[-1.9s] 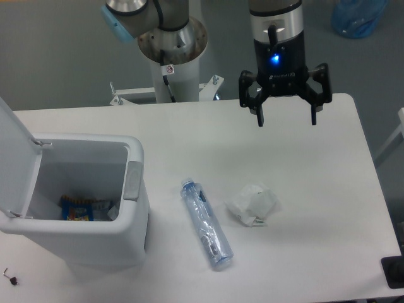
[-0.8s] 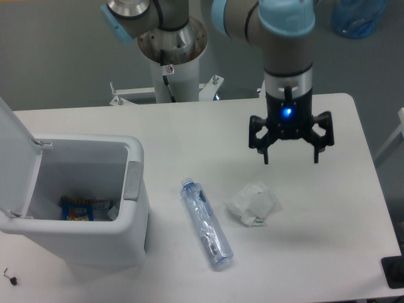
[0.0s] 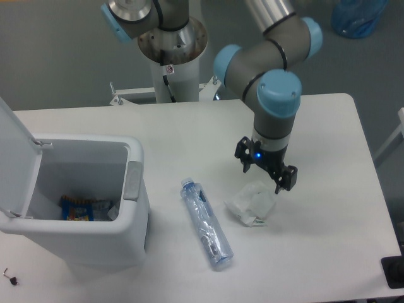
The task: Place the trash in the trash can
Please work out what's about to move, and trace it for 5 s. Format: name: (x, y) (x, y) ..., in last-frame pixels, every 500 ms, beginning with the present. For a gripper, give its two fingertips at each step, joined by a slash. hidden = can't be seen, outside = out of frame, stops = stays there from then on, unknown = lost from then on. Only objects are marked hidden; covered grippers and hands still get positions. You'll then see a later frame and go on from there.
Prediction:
crumpled white plastic wrapper: (252, 204) (252, 204) (252, 204) (251, 217) (258, 232) (244, 235) (167, 191) (59, 179) (74, 189) (92, 198) (100, 202)
gripper: (276, 190)/(247, 171) (279, 204)/(251, 184) (279, 198)/(262, 187) (269, 196)/(269, 196) (279, 209)/(279, 209) (261, 205)/(261, 205) (188, 152)/(188, 152) (85, 146)/(85, 146) (96, 153)/(69, 145) (153, 151)/(102, 142) (248, 197)/(211, 204)

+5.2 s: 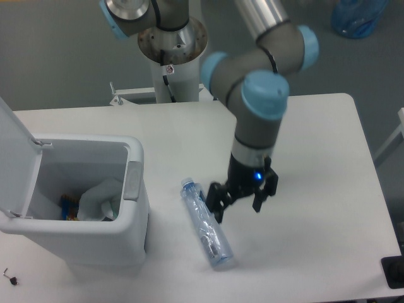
clear plastic bottle: (207, 224) (207, 224) (207, 224) (207, 224) (207, 222) (208, 221) (210, 220) (238, 229) (247, 214) (187, 175) (88, 184)
gripper: (256, 209)/(222, 219) (247, 241)/(214, 252) (237, 249)/(204, 259) (236, 249)/(203, 260) (231, 251)/(208, 259) (231, 251)/(208, 258) (233, 249)/(212, 256) (270, 256)/(245, 266) (284, 236)/(247, 242) (214, 191)/(167, 189) (103, 207)/(57, 198)

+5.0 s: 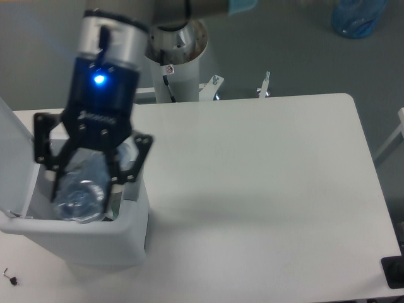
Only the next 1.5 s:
clear plastic bottle: (88, 184) (65, 205) (91, 211) (105, 215)
gripper: (103, 207)/(57, 198) (79, 219)/(33, 208) (117, 215)/(56, 203) (233, 192)/(176, 193)

